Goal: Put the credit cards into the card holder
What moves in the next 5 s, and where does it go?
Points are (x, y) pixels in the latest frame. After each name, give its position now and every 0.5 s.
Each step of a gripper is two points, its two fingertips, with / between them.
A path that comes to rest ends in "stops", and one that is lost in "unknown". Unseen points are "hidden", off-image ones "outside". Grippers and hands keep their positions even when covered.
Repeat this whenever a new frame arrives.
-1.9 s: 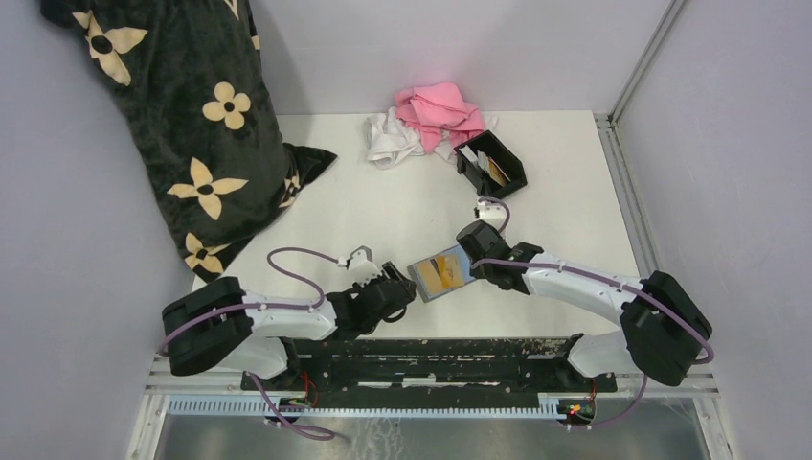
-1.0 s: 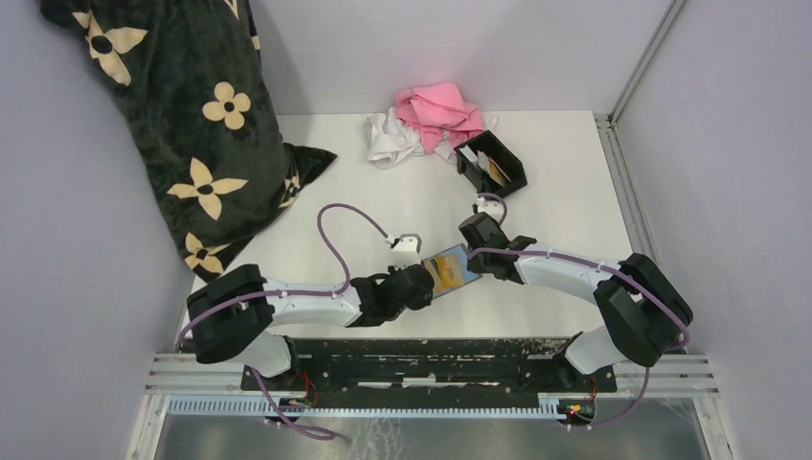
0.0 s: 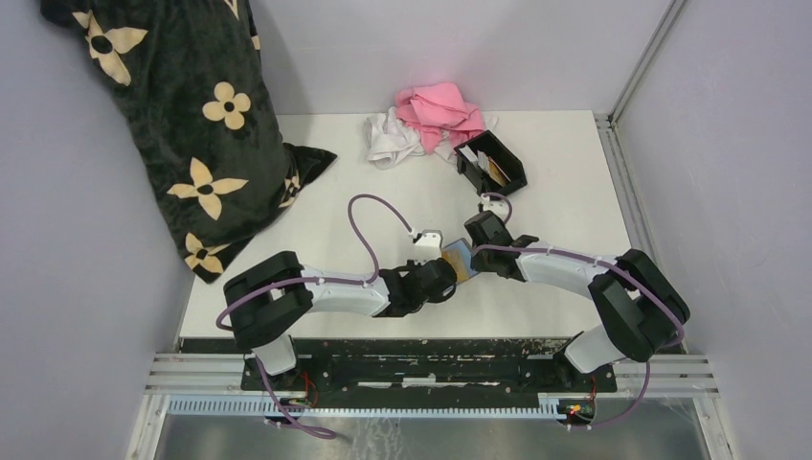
robot's right gripper: (477, 260)/(479, 261) (475, 259)/(477, 259) (475, 258)/(477, 259) (475, 258)/(477, 258) (474, 258)/(477, 258) (476, 260)/(481, 261) (470, 268)/(477, 268) (468, 278)/(469, 278) (467, 280)/(468, 280) (467, 274)/(468, 274) (469, 270)/(470, 270)

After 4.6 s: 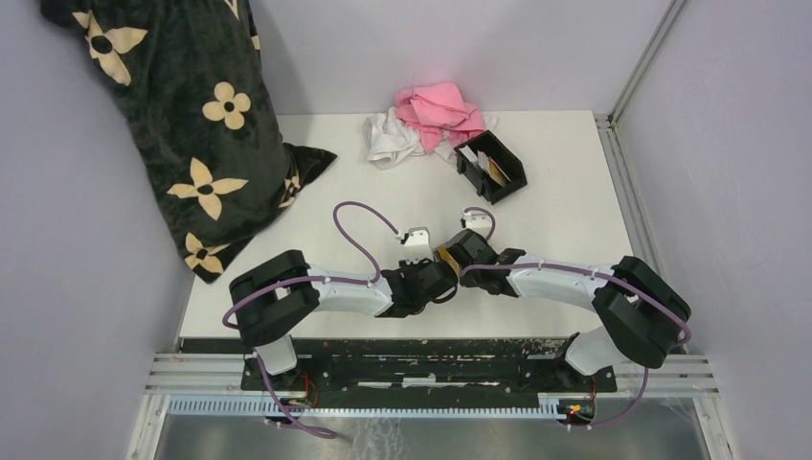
robot's right gripper: (468, 273)/(468, 273) (469, 269)/(472, 269) (478, 262)/(483, 261) (477, 262)/(482, 262) (476, 261)/(480, 261) (476, 261)/(480, 261) (475, 260)/(479, 260) (475, 260)/(479, 260) (475, 260)/(478, 260) (476, 259)/(481, 259) (464, 273)/(467, 272)

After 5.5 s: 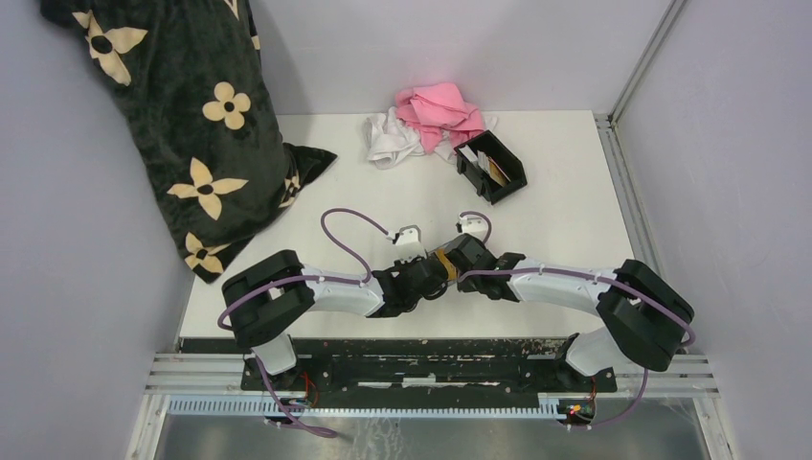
robot's right gripper: (463, 278)/(463, 278) (460, 279)/(460, 279) (459, 276)/(459, 276) (459, 273)/(459, 273) (462, 269)/(462, 269) (449, 269)/(453, 269) (437, 272)/(440, 271) (438, 272)/(440, 272) (447, 270)/(449, 270) (449, 267)/(452, 266) (458, 276)/(458, 276)

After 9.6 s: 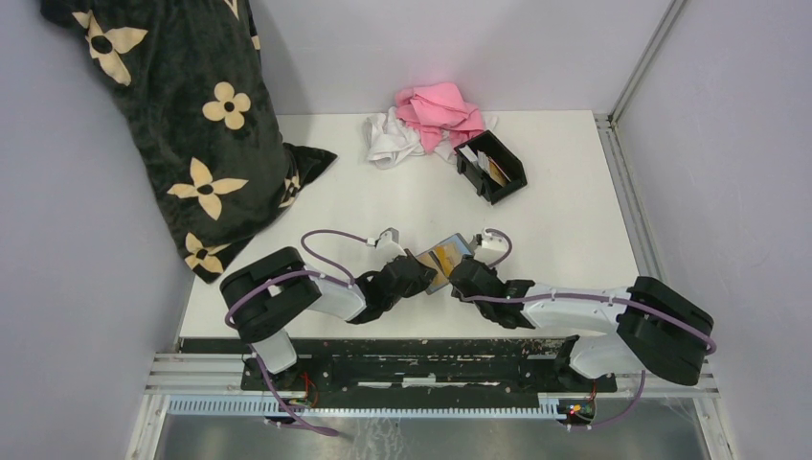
robot's right gripper: (454, 280)/(462, 282) (447, 274)/(455, 277) (455, 270)/(464, 273) (483, 254)/(492, 256) (480, 256)/(488, 258) (476, 255)/(483, 257) (476, 258)/(482, 260) (475, 268)/(481, 270) (466, 277)/(473, 278) stops

